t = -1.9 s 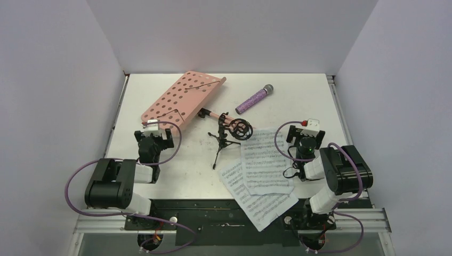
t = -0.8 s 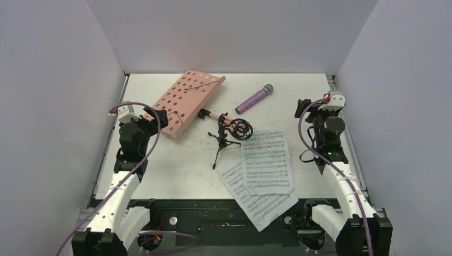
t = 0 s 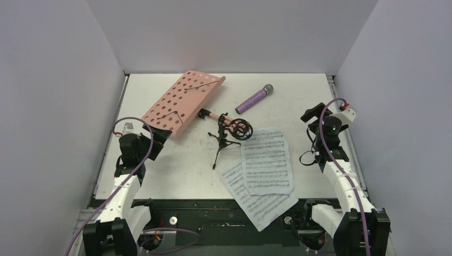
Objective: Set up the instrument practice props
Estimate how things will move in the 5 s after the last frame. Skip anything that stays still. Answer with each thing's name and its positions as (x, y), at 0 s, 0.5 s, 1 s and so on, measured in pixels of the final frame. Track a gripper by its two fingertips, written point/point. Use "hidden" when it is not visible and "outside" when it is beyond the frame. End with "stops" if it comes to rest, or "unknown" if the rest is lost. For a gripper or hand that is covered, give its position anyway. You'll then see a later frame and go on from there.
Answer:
sheet music page: (267, 161) (267, 161) (262, 175) (259, 184) stops
robot's left gripper: (163, 145)/(170, 131) (165, 152)/(170, 138) (167, 151)/(172, 136) (172, 147)/(176, 133) (168, 137)/(170, 124) (167, 139)/(166, 126) (169, 129)/(166, 118) (173, 125)/(172, 122) (172, 122)/(172, 122) (174, 119)/(174, 119) (178, 114)/(178, 114)
robot's right gripper: (307, 112)/(322, 123) (283, 127)/(297, 134) (264, 147)/(279, 152) (268, 147)/(284, 150) (266, 140)/(281, 140) (253, 138)/(267, 137) (252, 137)/(265, 136) stops

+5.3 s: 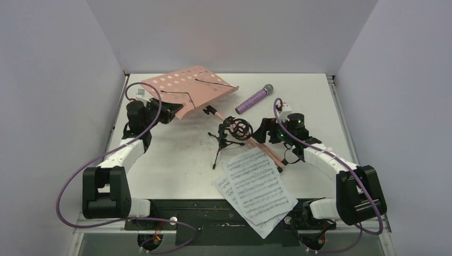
pink perforated music stand: (203, 100) (210, 93) (217, 84) (225, 77) (231, 67) (241, 55) (253, 51) (262, 53) (275, 58) (279, 63) (279, 65)
robot's left gripper: (182, 105)/(182, 105) (196, 91)/(196, 91) (203, 86)/(203, 86) (208, 82)/(208, 82) (216, 77)/(216, 77) (225, 68)/(225, 68) (234, 67)/(234, 67) (238, 70)/(238, 70) (245, 81)/(245, 81) (247, 84)/(247, 84) (247, 84)/(247, 84)
robot's right gripper: (253, 135)/(267, 134) (253, 136)/(267, 134) (254, 134)/(263, 132) (258, 134)/(260, 133) (260, 130)/(262, 130) (263, 118)/(265, 117) (261, 105)/(263, 104) (261, 104)/(265, 104) (263, 111)/(278, 109) (266, 111)/(283, 105) (268, 106)/(286, 100)

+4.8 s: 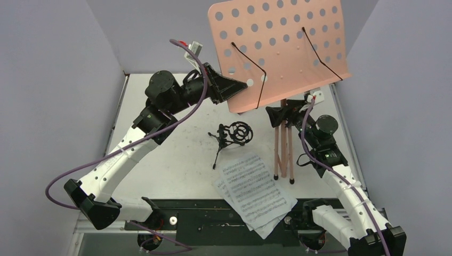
pink perforated music stand: (280, 66) (279, 65) (281, 65) (282, 65) (283, 65) (285, 65) (284, 65) (283, 66) (283, 66) (290, 61) (293, 55)
robot's left gripper: (247, 84)/(247, 84) (249, 86)/(249, 86) (251, 86)/(251, 86) (248, 86)/(254, 96) (231, 93)/(239, 107) (226, 119)/(236, 132) (259, 129)/(269, 142) (269, 126)/(277, 134) (278, 133)/(279, 134) (281, 125)/(282, 126) (282, 108)/(283, 110)
robot's right gripper: (267, 107)/(285, 100) (269, 101)/(285, 95) (272, 94)/(275, 93) (271, 95)/(274, 94) (274, 94)/(278, 93) (275, 94)/(278, 92) (274, 96)/(277, 95) (273, 99)/(276, 98) (273, 100)/(277, 99) (278, 91)/(281, 90) (280, 76)/(284, 74)

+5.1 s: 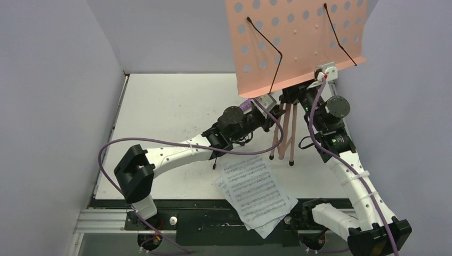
pink perforated music stand: (293, 54) (295, 53) (297, 54) (296, 56) (295, 58) (292, 58) (287, 53) (283, 52) stops
robot's left gripper: (282, 107)/(283, 109) (279, 101)/(281, 102) (276, 102)/(277, 103) (274, 108)/(276, 109) (270, 107)/(274, 112) (270, 108)/(271, 109) (265, 102)/(266, 103) stops
robot's right gripper: (280, 75)/(284, 74) (280, 73)/(285, 71) (280, 79)/(284, 77) (281, 89)/(285, 88) (279, 92)/(283, 90) (275, 88)/(279, 87) (270, 80)/(274, 79) (269, 74)/(273, 73) (269, 72)/(272, 70) stops

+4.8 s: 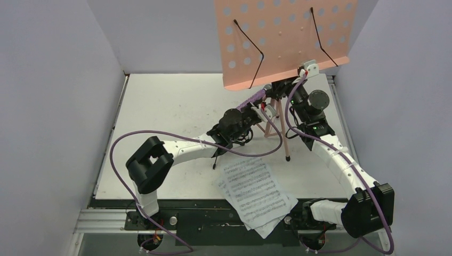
pink perforated music stand: (282, 51) (283, 51) (286, 50) (303, 54) (311, 56) (316, 54) (313, 50) (311, 49) (305, 48) stops
robot's left gripper: (263, 100)/(264, 101) (263, 103)/(264, 104) (265, 105)/(266, 106) (269, 114)/(269, 115) (270, 115)/(271, 116) (274, 112)/(274, 113) (272, 105)/(273, 106) (272, 104)/(272, 105) (268, 99)/(268, 101) (260, 95)/(269, 108) (257, 92)/(269, 108)
robot's right gripper: (270, 71)/(274, 70) (272, 69)/(276, 68) (275, 68)/(278, 67) (286, 71)/(290, 70) (290, 75)/(294, 74) (295, 73)/(299, 73) (292, 66)/(296, 66) (291, 66)/(296, 65) (281, 73)/(300, 71) (281, 93)/(301, 94) (284, 97)/(304, 99)

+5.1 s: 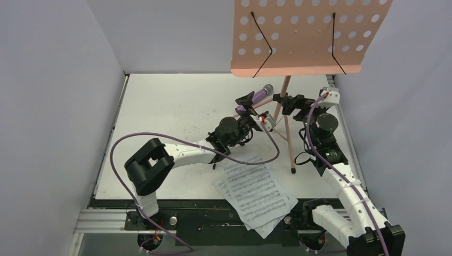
black microphone tripod with shock mount: (231, 138) (231, 138) (231, 138) (231, 138) (231, 138) (232, 139) (226, 136) (204, 125) (192, 121) (200, 123) (208, 124)
robot's left gripper: (254, 93)/(267, 110) (230, 99)/(249, 114) (207, 125)/(226, 134) (212, 134)/(228, 135) (216, 129)/(228, 127) (221, 127)/(226, 126) (216, 124)/(221, 123) (188, 113)/(192, 111) (170, 111)/(173, 110) (173, 107)/(184, 103) (201, 105)/(214, 107)
robot's right gripper: (286, 96)/(306, 99) (283, 104)/(301, 106) (279, 113)/(296, 115) (278, 113)/(295, 115) (278, 114)/(295, 115) stops

